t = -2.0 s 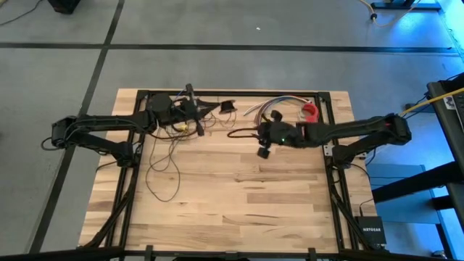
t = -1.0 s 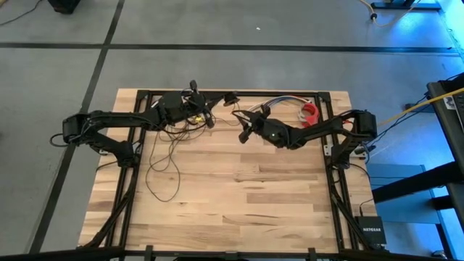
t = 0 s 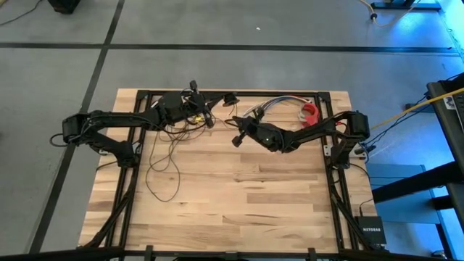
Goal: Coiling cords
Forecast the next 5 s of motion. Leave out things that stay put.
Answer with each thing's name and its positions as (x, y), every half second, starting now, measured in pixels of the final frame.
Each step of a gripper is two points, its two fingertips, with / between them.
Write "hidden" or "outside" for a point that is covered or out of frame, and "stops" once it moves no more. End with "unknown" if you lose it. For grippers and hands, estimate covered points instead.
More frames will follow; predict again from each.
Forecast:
robot's right gripper: (233, 117)/(233, 117) (235, 122)/(240, 116) (236, 119)/(240, 116) (234, 117)/(235, 117) (225, 117)/(225, 117) (217, 119)/(217, 119) (216, 113)/(216, 113) (225, 106)/(225, 106) (221, 115)/(221, 115) (222, 119)/(222, 119) (218, 111)/(218, 111)

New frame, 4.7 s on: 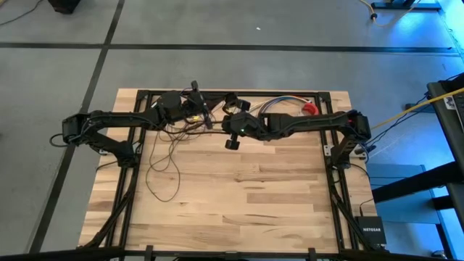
black power adapter: (231, 100) (231, 101) (232, 101) (233, 102) (233, 104) (233, 107) (233, 108) (232, 110) (232, 116) (232, 125) (231, 128)
robot's left gripper: (224, 98)/(224, 98) (225, 100)/(225, 100) (225, 100)/(225, 101) (225, 101)/(225, 101) (225, 101)/(225, 101) (226, 103)/(226, 103) (226, 104)/(226, 104) (226, 105)/(226, 105) (226, 107)/(226, 107) (228, 119)/(228, 119) (230, 122)/(230, 122)
robot's right gripper: (224, 120)/(224, 120) (218, 107)/(218, 107) (223, 101)/(223, 101) (226, 108)/(226, 108) (221, 125)/(221, 125) (222, 115)/(222, 115) (220, 120)/(220, 119) (228, 127)/(229, 119) (251, 128)/(253, 119) (243, 117)/(244, 109) (238, 127)/(237, 119)

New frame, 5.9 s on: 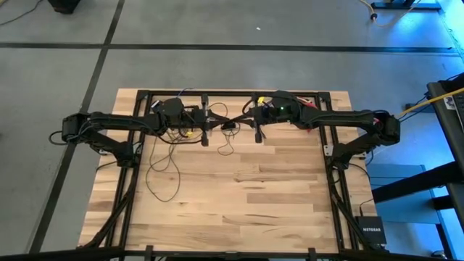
black power adapter: (228, 126) (230, 109) (230, 106) (230, 108) (230, 108) (230, 108) (229, 107) (227, 105) (225, 103) stops
robot's left gripper: (230, 121)/(230, 121) (217, 112)/(218, 119) (217, 121)/(218, 128) (213, 117)/(214, 125) (208, 117)/(209, 124) (212, 121)/(213, 128) (216, 117)/(216, 117) (232, 114)/(232, 114) (240, 117)/(240, 117) stops
robot's right gripper: (233, 119)/(233, 119) (237, 102)/(238, 102) (237, 104)/(237, 103) (237, 103)/(237, 103) (237, 103)/(237, 103) (237, 103)/(237, 103) (237, 103)/(237, 103) (232, 99)/(232, 99) stops

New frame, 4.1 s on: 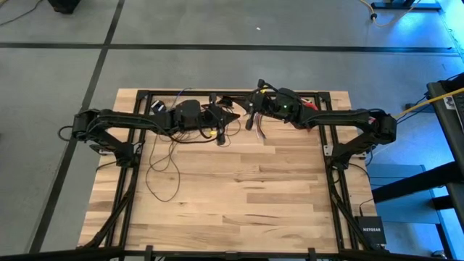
robot's left gripper: (240, 116)/(240, 116) (239, 117)/(239, 117) (240, 113)/(240, 113) (238, 109)/(238, 109) (236, 114)/(236, 115) (229, 113)/(231, 121) (224, 114)/(225, 123) (227, 119)/(228, 122) (232, 119)/(232, 119) (223, 116)/(223, 116) (219, 117)/(219, 118)

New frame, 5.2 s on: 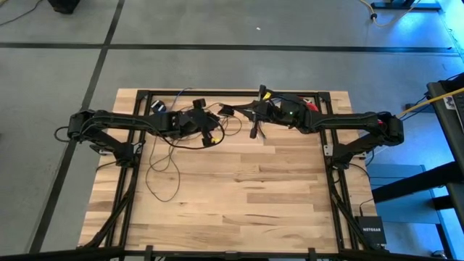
black power adapter: (226, 112) (228, 115) (227, 110) (223, 105) (220, 103) (220, 100) stops
robot's left gripper: (219, 117)/(219, 118) (213, 108)/(213, 108) (213, 106)/(214, 106) (220, 106)/(220, 106) (231, 108)/(231, 108) (229, 104)/(229, 105) (229, 109)/(230, 113) (232, 114)/(234, 121) (220, 114)/(222, 121) (220, 116)/(222, 123) (228, 121)/(228, 121)
robot's right gripper: (233, 108)/(233, 107) (234, 111)/(234, 111) (234, 108)/(234, 107) (229, 101)/(229, 101) (229, 98)/(229, 98) stops

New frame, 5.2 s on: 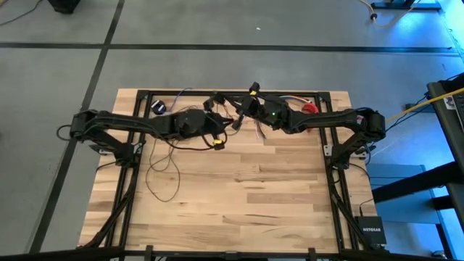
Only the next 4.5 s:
black power adapter: (219, 99) (222, 102) (224, 106) (225, 111) (223, 110) (218, 106) stops
robot's left gripper: (234, 122)/(234, 122) (230, 118)/(230, 118) (219, 116)/(219, 116) (209, 108)/(209, 108) (206, 101)/(206, 101) (207, 102)/(207, 102) (213, 102)/(213, 102) (220, 105)/(220, 106) (220, 106)/(223, 113) (214, 104)/(217, 112)
robot's right gripper: (225, 97)/(226, 97) (227, 100)/(227, 100) (231, 103)/(231, 103) (232, 108)/(232, 107) (231, 109)/(231, 108) (225, 103)/(225, 103) (223, 98)/(223, 97) stops

